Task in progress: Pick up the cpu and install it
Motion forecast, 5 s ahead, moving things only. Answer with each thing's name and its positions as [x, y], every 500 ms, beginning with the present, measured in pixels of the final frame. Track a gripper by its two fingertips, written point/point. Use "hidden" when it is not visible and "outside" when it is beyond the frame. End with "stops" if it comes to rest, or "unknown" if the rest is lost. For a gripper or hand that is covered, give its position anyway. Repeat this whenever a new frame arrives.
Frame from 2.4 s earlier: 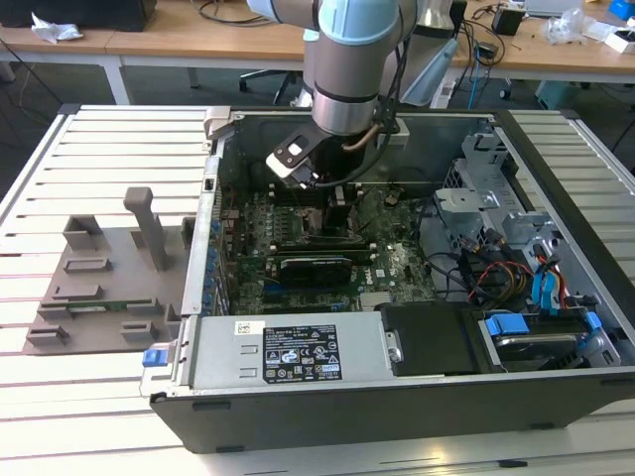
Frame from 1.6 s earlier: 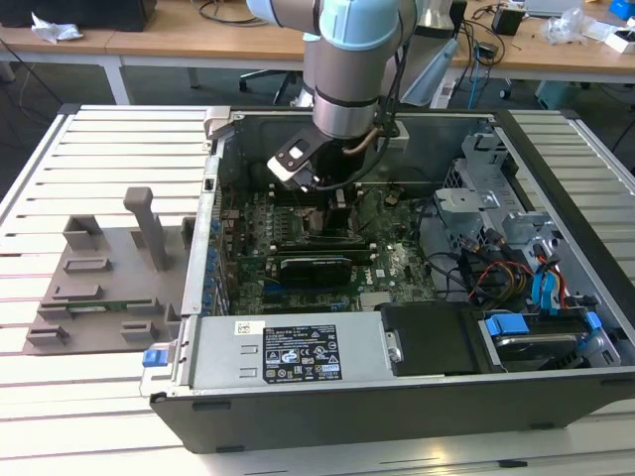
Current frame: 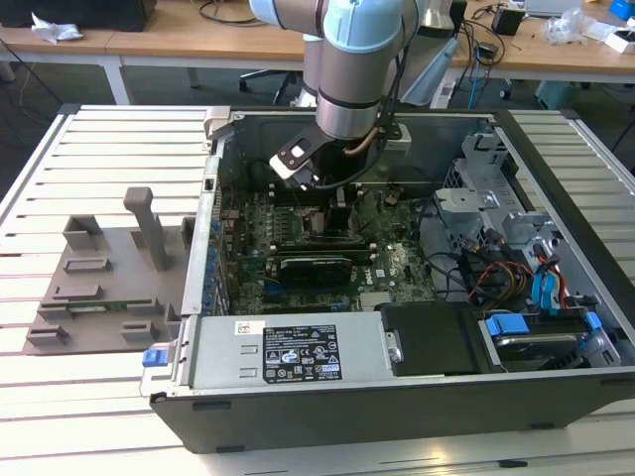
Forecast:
gripper: [329, 236]/[326, 213] [329, 236]/[326, 212] [330, 231]/[327, 208] [330, 229]/[327, 206] [329, 224]/[327, 211] [328, 217]/[328, 216] [329, 215]/[329, 215] [329, 213]/[329, 213] [329, 210]/[329, 209] [330, 205]/[330, 205] [330, 202]/[330, 202]

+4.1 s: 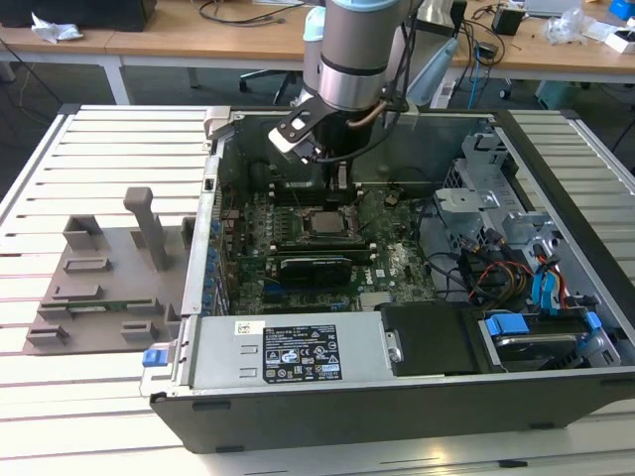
gripper: [329, 209]/[329, 209] [330, 204]/[330, 204] [330, 201]/[330, 201] [331, 198]/[331, 198] [331, 194]/[331, 194] [331, 191]/[331, 191] [332, 187]/[332, 187] [332, 184]/[332, 184] [332, 181]/[332, 181] [333, 177]/[333, 177] [333, 174]/[333, 174]

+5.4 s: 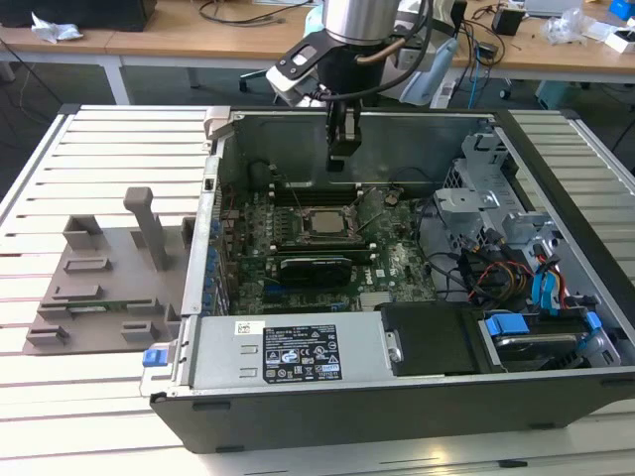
gripper: [333, 172]/[333, 172] [334, 168]/[334, 168] [334, 164]/[334, 164] [335, 159]/[335, 159] [335, 155]/[335, 154] [336, 151]/[336, 151] [336, 146]/[336, 146] [336, 146]/[336, 146] [336, 146]/[336, 146] [338, 146]/[338, 146] [347, 146]/[347, 145]

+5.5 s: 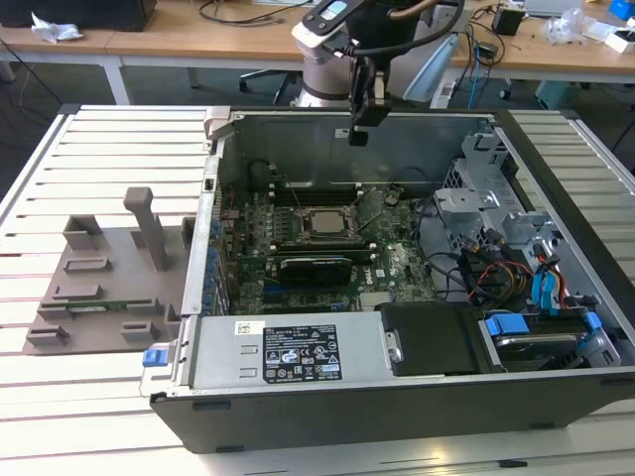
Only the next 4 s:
gripper: [355, 146]/[354, 146] [363, 146]/[363, 146] [367, 146]/[367, 146] [373, 146]/[373, 146] [377, 147]/[377, 146] [381, 147]/[381, 147] [383, 148]/[383, 147] stops

